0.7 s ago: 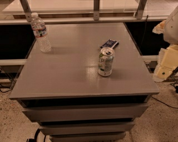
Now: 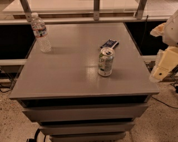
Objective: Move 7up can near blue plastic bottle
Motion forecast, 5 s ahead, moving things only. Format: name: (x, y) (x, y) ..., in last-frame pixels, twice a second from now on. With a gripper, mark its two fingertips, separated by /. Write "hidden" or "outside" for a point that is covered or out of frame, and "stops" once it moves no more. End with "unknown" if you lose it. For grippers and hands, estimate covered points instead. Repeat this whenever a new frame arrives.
7up can: (106, 62) (106, 62) (106, 62) (106, 62) (106, 62) (105, 59) (99, 53) (92, 47) (85, 40) (81, 40) (73, 40)
robot gripper: (152, 79)/(151, 33) (135, 80)/(141, 41) (118, 82)/(132, 48) (108, 79)/(125, 50) (102, 74)/(120, 49) (99, 65)/(110, 50) (93, 58)/(101, 46) (85, 50)/(94, 39) (78, 43)/(86, 32) (74, 43)/(82, 32) (67, 43)/(75, 32)

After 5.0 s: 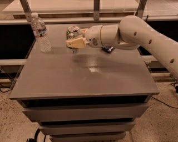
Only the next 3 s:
7up can: (73, 40) (65, 37) (59, 37) (55, 38) (53, 40) (53, 42) (53, 44)
robot gripper: (67, 43)/(75, 32) (59, 40)/(66, 30) (53, 40)/(60, 29) (49, 41)/(56, 30) (47, 43)/(54, 33) (47, 47)/(55, 33) (48, 52)/(60, 30)

